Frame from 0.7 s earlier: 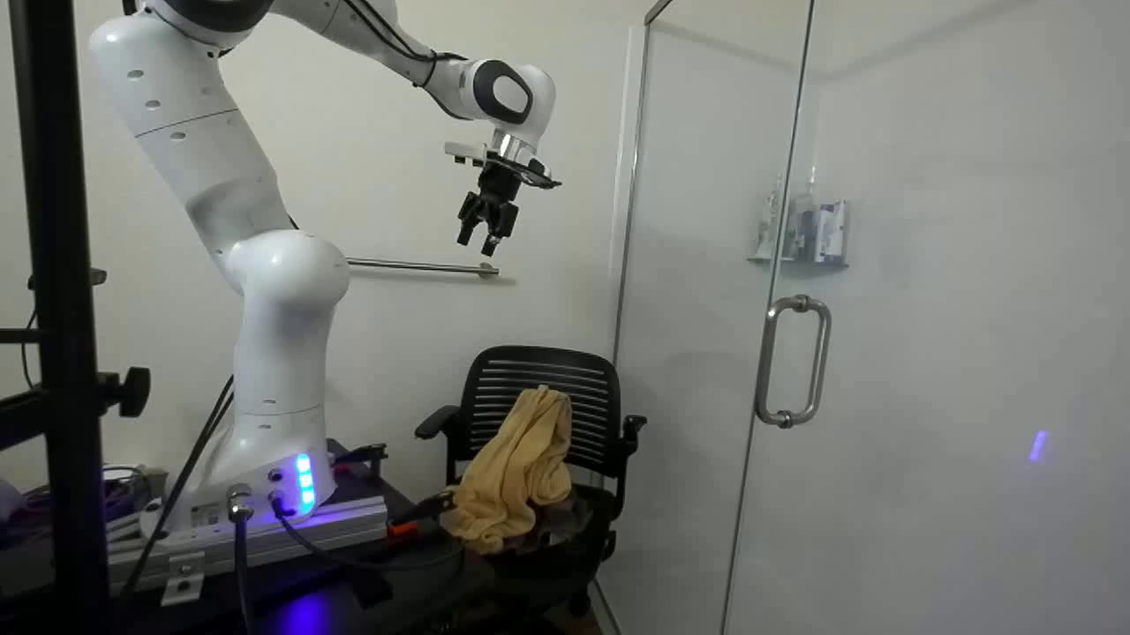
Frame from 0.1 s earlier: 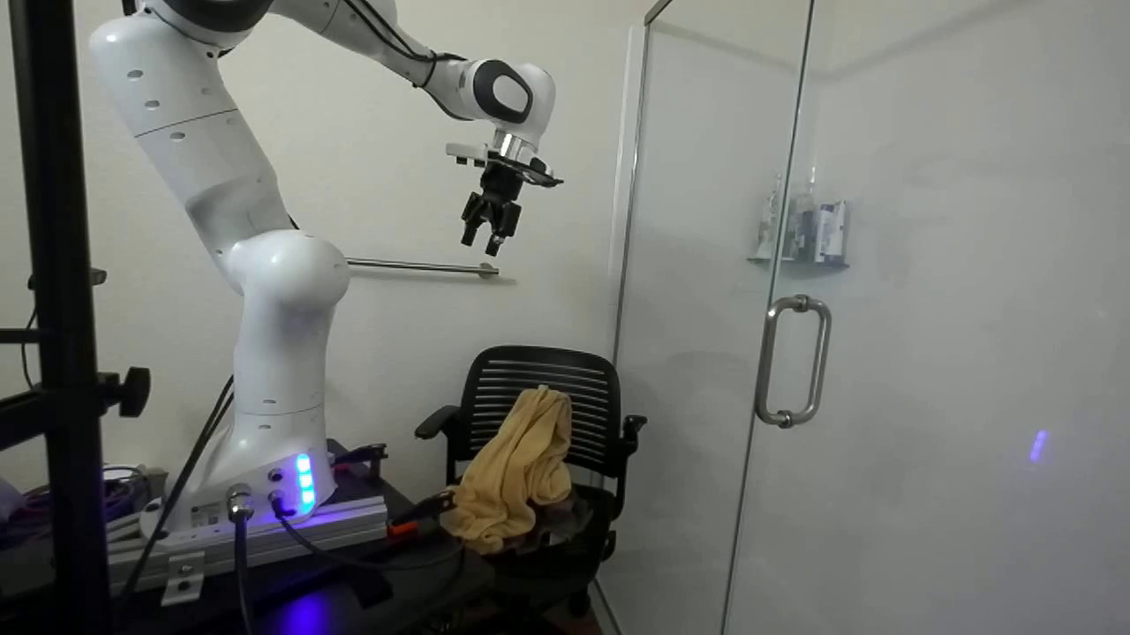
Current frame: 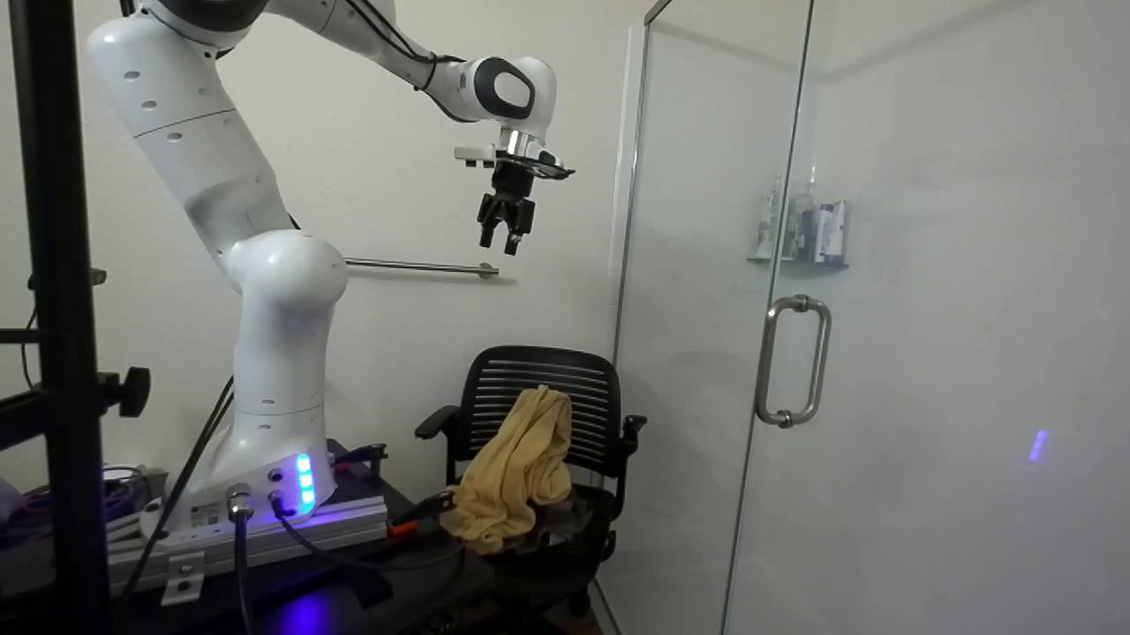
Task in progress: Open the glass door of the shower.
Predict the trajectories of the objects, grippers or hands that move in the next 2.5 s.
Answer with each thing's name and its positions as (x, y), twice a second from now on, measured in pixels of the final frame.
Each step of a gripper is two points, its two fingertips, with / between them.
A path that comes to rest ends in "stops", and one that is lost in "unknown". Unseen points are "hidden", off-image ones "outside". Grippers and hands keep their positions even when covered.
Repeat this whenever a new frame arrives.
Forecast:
gripper: (509, 255)/(486, 248) (580, 286)/(555, 286) (589, 310)/(569, 307) (630, 328)/(615, 330) (614, 389)/(607, 372) (655, 356)/(635, 355)

